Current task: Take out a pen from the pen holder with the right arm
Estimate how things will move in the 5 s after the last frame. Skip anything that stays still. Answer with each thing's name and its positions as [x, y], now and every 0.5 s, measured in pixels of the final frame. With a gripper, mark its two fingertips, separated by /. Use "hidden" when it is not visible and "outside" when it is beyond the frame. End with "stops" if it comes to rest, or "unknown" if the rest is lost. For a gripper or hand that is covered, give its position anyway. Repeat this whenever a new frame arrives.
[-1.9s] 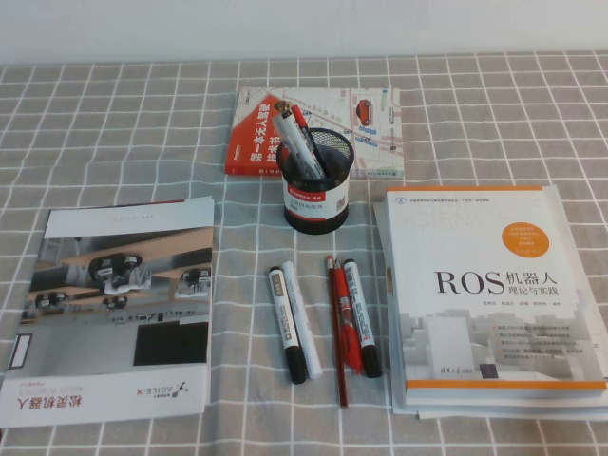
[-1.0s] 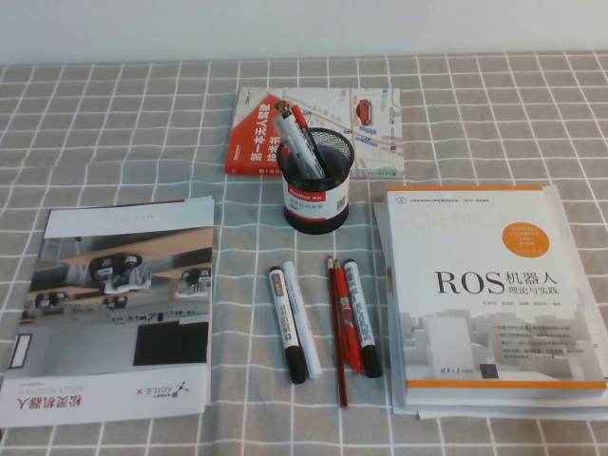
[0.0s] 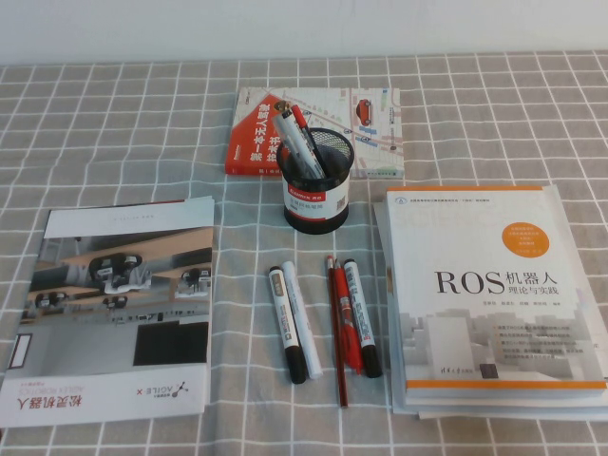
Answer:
black robot gripper: outside [553, 301]/[547, 276] [383, 256]/[389, 235] [316, 202]/[321, 169] [305, 166]/[310, 124] [292, 141]/[296, 101] [287, 149]/[294, 112] stops

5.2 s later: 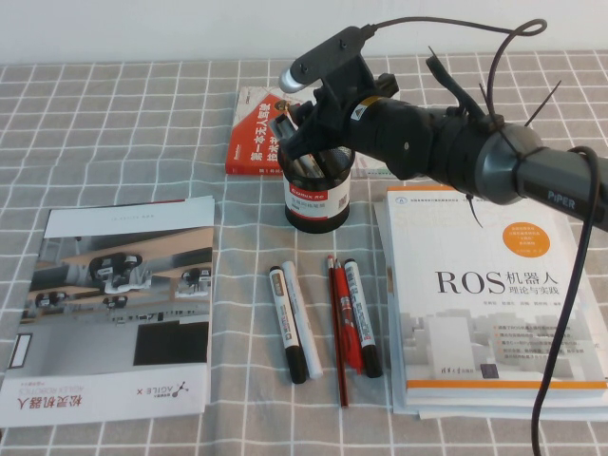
red and black pen: [313, 160] [316, 160] [319, 151] [321, 142] [321, 89] [342, 81] [362, 264] [325, 334] [323, 331] [321, 328] [319, 326]
slim white marker: [302, 319] [302, 319] [302, 319] [302, 319] [302, 319] [302, 319] [302, 319] [302, 318] [301, 314] [299, 310] [298, 307]
black robot gripper: [283, 152]/[292, 112] [282, 155]/[295, 112] [281, 148]/[295, 105] [280, 140]/[295, 98] [278, 87]/[293, 41] [299, 50]/[306, 28] [313, 181]/[326, 166] [278, 260]/[300, 266] [278, 260]/[301, 269] [278, 259]/[302, 271] [299, 270]/[318, 279]

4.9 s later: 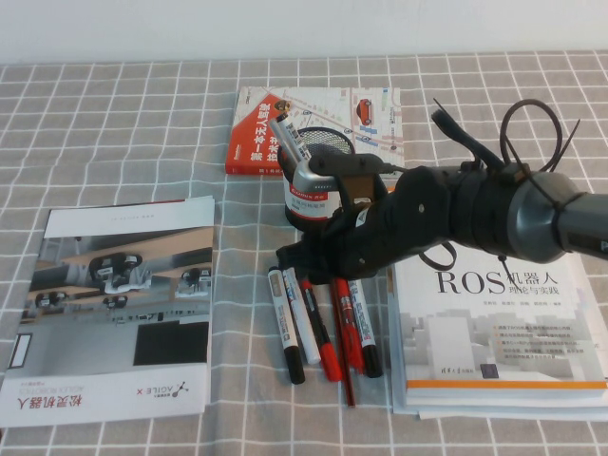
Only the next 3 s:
black robot gripper: [278, 258]/[302, 273] [380, 318]/[384, 304] [482, 377]/[465, 336] [543, 413]/[514, 354] outside outside outside

